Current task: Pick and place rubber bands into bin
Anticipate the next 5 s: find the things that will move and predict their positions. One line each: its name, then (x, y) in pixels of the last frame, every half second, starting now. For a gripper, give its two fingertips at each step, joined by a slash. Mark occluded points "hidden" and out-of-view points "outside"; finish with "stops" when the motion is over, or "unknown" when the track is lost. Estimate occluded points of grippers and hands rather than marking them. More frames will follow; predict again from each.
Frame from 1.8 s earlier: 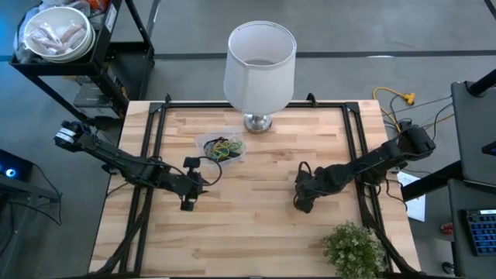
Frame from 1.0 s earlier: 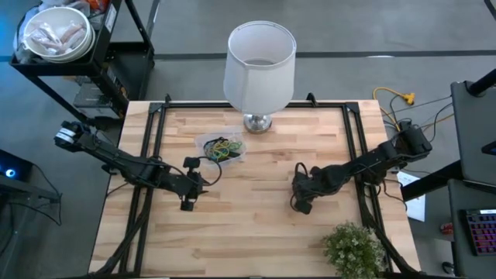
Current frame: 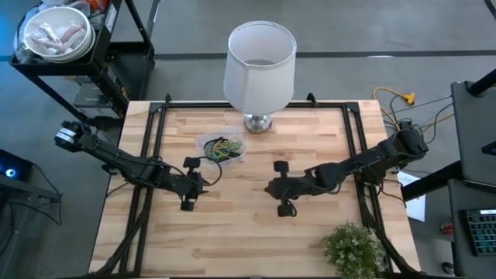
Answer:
rubber band: hidden hidden hidden (216, 148) hidden hidden hidden hidden hidden (229, 147) (229, 147)
robot's left gripper: (209, 184)/(208, 190) (209, 184)/(208, 190) (209, 184)/(208, 190) (209, 184)/(208, 190) (209, 184)/(208, 190) (209, 184)/(208, 190) (212, 184)/(211, 190) (224, 163)/(225, 170) (215, 159)/(215, 167) (201, 146)/(201, 154) (192, 153)/(192, 160)
robot's right gripper: (265, 190)/(265, 190) (248, 180)/(248, 179) (235, 160)/(235, 160) (219, 139)/(219, 139) (224, 133)/(224, 133) (224, 136)/(226, 132) (225, 144)/(227, 137) (247, 146)/(248, 139) (264, 153)/(264, 146) (284, 146)/(284, 138) (300, 150)/(299, 143)

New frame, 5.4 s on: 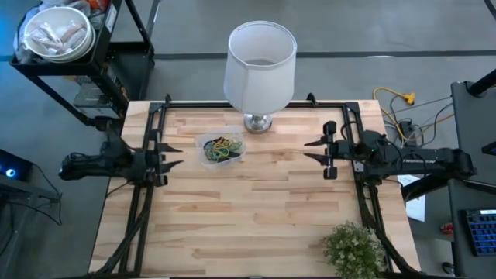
robot's left gripper: (188, 155)/(188, 162) (192, 159)/(192, 166) (193, 161)/(194, 168) (197, 166)/(197, 173) stops
robot's right gripper: (303, 153)/(303, 145) (304, 154)/(304, 147) (304, 155)/(304, 148) (304, 156)/(303, 149) (305, 155)/(305, 148) (325, 162)/(324, 155) (326, 163)/(324, 156) (317, 166)/(316, 160) (316, 172)/(315, 165) stops

